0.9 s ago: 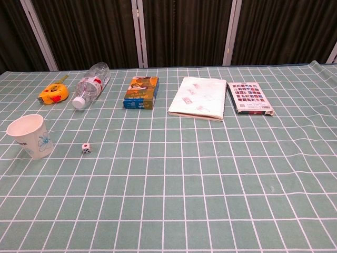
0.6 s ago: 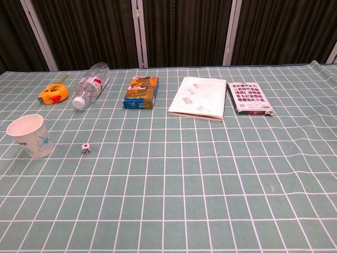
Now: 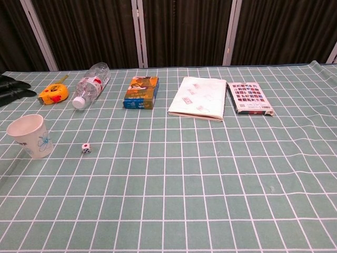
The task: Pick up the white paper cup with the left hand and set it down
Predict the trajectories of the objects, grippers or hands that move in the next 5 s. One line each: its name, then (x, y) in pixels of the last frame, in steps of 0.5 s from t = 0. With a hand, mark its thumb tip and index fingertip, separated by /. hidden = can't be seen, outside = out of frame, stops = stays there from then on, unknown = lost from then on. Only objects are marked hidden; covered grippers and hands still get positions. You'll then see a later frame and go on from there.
white paper cup: (32, 136) (32, 136) (32, 137) (30, 132) (39, 129) (46, 136) (45, 141) (43, 144) (41, 149) (39, 149) (40, 142)
left robot hand: (0, 126)/(37, 94) (13, 154)/(69, 119) (18, 148)/(60, 126) (20, 143)/(43, 121) (34, 141)/(44, 120) (40, 148)/(53, 119) (33, 139)/(57, 82) (33, 161)/(74, 110) (37, 170)/(69, 125) (44, 168)/(71, 130) (49, 155)/(61, 129)

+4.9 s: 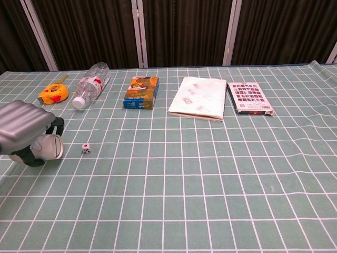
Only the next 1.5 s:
white paper cup: (35, 148) (57, 118) (74, 122) (84, 137)
left robot hand: (44, 162)/(59, 136) (66, 123)/(68, 99) (81, 123)/(79, 100) (90, 135)/(88, 102)

